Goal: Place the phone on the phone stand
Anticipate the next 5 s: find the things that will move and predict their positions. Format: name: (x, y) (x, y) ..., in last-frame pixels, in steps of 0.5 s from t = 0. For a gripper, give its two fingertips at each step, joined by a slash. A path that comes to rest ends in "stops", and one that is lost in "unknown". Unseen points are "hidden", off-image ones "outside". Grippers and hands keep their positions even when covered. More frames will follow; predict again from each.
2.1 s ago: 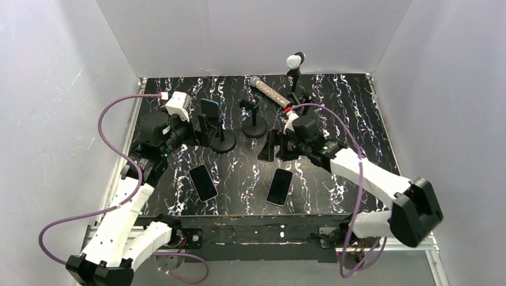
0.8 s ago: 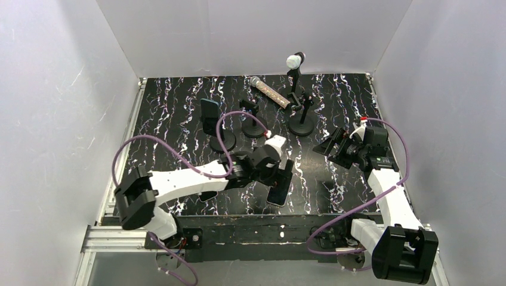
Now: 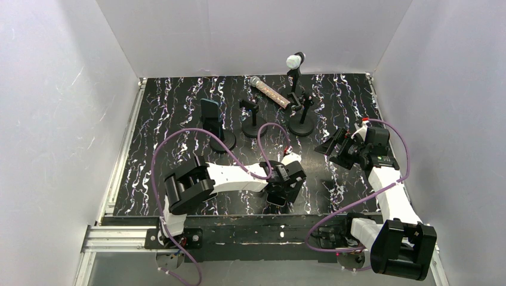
black smartphone: (279, 186) (279, 186) (278, 186) (277, 184) (279, 176) (281, 174) (282, 173) (285, 172) (285, 168) (289, 166) (291, 168)
robot's left gripper: (269, 185)/(290, 196) (272, 186)/(287, 194) (272, 185)/(287, 193) (268, 178)/(283, 186) (265, 170)/(280, 180) (266, 167)/(280, 177) (266, 166)/(281, 176) (266, 163)/(286, 177) (261, 128)/(282, 139) (238, 86)/(260, 92) (234, 101)/(249, 105)
robot's right gripper: (316, 148)/(330, 158) (316, 148)/(330, 158) (315, 149)/(328, 159) (310, 150)/(322, 160) (293, 157)/(302, 162) (283, 157)/(287, 160) (281, 155)/(282, 156) (282, 156)/(283, 157) (291, 156)/(292, 155) (298, 154)/(299, 154) (299, 157)/(300, 157)

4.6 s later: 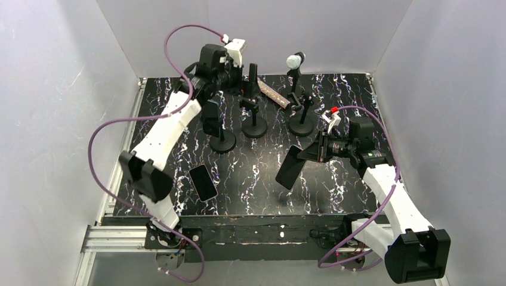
black smartphone: (290, 167) (291, 169) (292, 170) (292, 170) (294, 168) (297, 166) (299, 160) (301, 153) (300, 147) (292, 146) (288, 145)
black round-base phone stand: (253, 120) (253, 120) (253, 120) (265, 135) (272, 148) (270, 153) stops
robot's left gripper: (238, 85)/(259, 90) (235, 102)/(248, 106) (237, 105)/(245, 108) (242, 106)/(242, 106) (259, 124)/(260, 124) (260, 136)/(261, 136) (256, 138)/(262, 141) (247, 127)/(263, 134) (242, 124)/(258, 131) (251, 135)/(260, 141) (255, 138)/(260, 141)
robot's right gripper: (298, 155)/(299, 154) (299, 157)/(300, 157) (299, 158)/(300, 157) (299, 158)/(300, 158) (300, 157)/(301, 157) (303, 156)/(305, 156) (305, 155)/(307, 154) (305, 156)/(307, 155) (315, 144)/(317, 144) (305, 139)/(306, 137) (302, 136)/(302, 133)

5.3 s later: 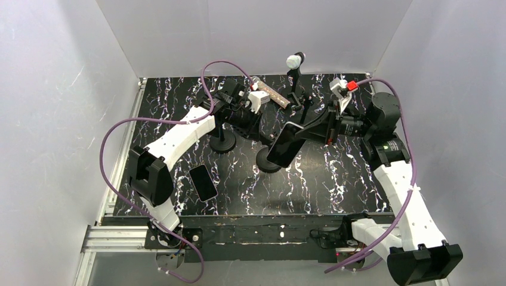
black smartphone: (286, 145) (283, 143) (280, 141) (278, 140) (276, 141) (268, 145) (259, 148) (255, 144) (257, 142) (261, 142) (263, 139)
robot's right gripper: (295, 134)/(296, 131) (289, 133)/(289, 131) (289, 129)/(289, 127) (288, 129)/(288, 127) (285, 129)/(285, 127) (273, 135)/(273, 133) (261, 136)/(261, 134) (259, 135)/(259, 133) (261, 135)/(261, 132) (264, 134)/(265, 131) (267, 129)/(268, 126)

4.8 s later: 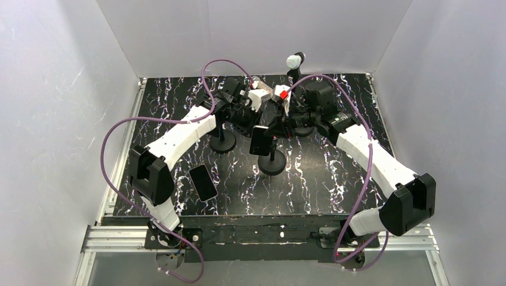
black smartphone: (262, 141) (264, 137) (265, 134) (264, 131) (262, 128) (259, 127) stops
black round-base phone stand: (270, 156) (270, 153) (269, 150) (267, 147) (266, 145) stops
robot's left gripper: (256, 135)/(257, 136) (255, 132)/(256, 132) (253, 129)/(254, 129) (251, 126)/(252, 127) (247, 125)/(248, 126) (245, 125)/(246, 126) (245, 126)/(246, 126) (239, 123)/(249, 127) (234, 111)/(254, 118) (231, 97)/(253, 107) (229, 101)/(250, 111)
robot's right gripper: (265, 132)/(266, 130) (268, 128)/(269, 125) (270, 125)/(271, 123) (270, 124)/(271, 121) (265, 122)/(268, 120) (263, 120)/(265, 118) (260, 119)/(263, 117) (260, 119)/(263, 117) (261, 119)/(263, 118) (258, 126)/(272, 115) (272, 118)/(288, 108)

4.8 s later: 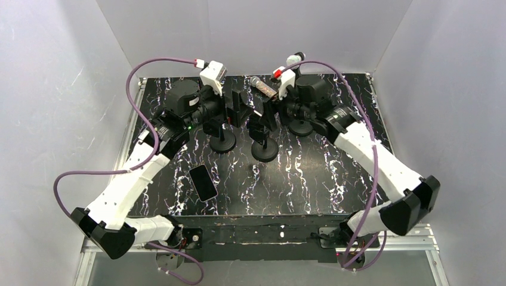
black smartphone: (257, 126) (257, 126) (257, 126) (256, 125) (254, 123) (253, 121) (249, 117) stops
black round-base phone stand: (264, 143) (264, 143) (264, 143) (263, 142) (261, 140) (260, 138) (256, 134) stops
robot's left gripper: (231, 99)/(252, 109) (227, 104)/(248, 114) (224, 112)/(244, 122) (224, 115)/(244, 124) (224, 115)/(244, 124) (229, 118)/(248, 128) (228, 118)/(247, 128) (228, 118)/(247, 129) (228, 118)/(247, 129) (229, 121)/(248, 130) (231, 122)/(250, 130)
robot's right gripper: (260, 120)/(275, 108) (281, 129)/(296, 124) (284, 162)/(295, 166) (279, 162)/(285, 168) (276, 158)/(279, 164) (270, 157)/(272, 162) (264, 146)/(267, 153) (261, 141)/(263, 149) (269, 146)/(275, 154) (294, 138)/(308, 147) (308, 132)/(323, 141)

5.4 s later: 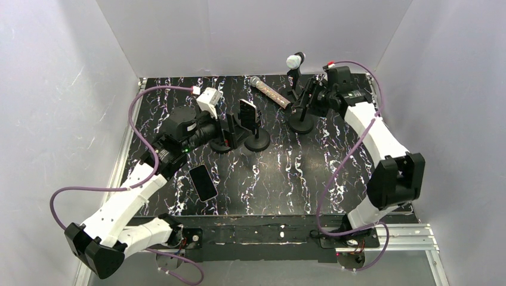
black round-base phone stand: (302, 115) (302, 115) (302, 115) (301, 126) (291, 143) (289, 149) stops
robot's left gripper: (232, 124)/(251, 131) (233, 125)/(251, 132) (233, 125)/(251, 133) (233, 127)/(251, 134) (234, 127)/(252, 134) (234, 127)/(252, 134) (230, 129)/(249, 136) (216, 145)/(237, 148) (193, 177)/(216, 168) (195, 186)/(217, 179) (196, 191)/(216, 183)
robot's right gripper: (294, 105)/(307, 111) (291, 102)/(301, 107) (293, 103)/(300, 106) (297, 113)/(304, 115) (295, 134)/(301, 134) (289, 145)/(295, 143) (284, 143)/(302, 139) (292, 134)/(310, 133) (290, 136)/(307, 135) stops

